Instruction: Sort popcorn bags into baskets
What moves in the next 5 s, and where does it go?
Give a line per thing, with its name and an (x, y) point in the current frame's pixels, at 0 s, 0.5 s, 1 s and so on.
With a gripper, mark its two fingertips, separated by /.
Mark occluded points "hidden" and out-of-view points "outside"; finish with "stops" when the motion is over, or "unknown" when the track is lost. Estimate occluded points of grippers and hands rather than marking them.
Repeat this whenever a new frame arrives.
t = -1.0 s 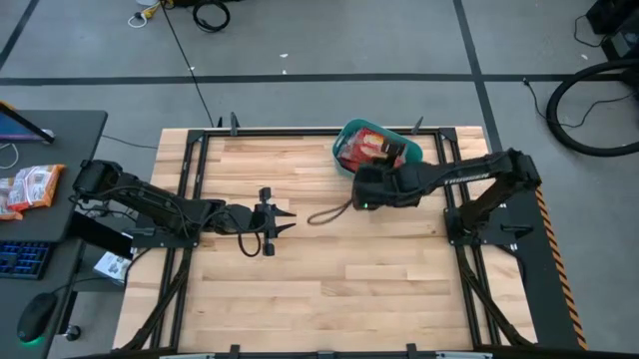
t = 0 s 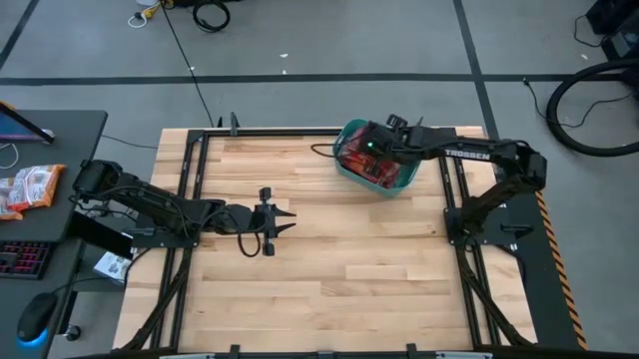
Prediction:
robot's left gripper: (297, 216)/(297, 223) (289, 210)/(290, 218) (267, 195)/(268, 202) (253, 182)/(256, 189) (249, 184)/(250, 185) (247, 197)/(247, 197) (241, 211)/(241, 212) (247, 218)/(247, 218) stops
robot's right gripper: (374, 146)/(377, 142) (379, 162)/(382, 157) (376, 179)/(378, 175) (386, 182)/(388, 178) (393, 179)/(394, 175) (396, 172)/(398, 168) stops

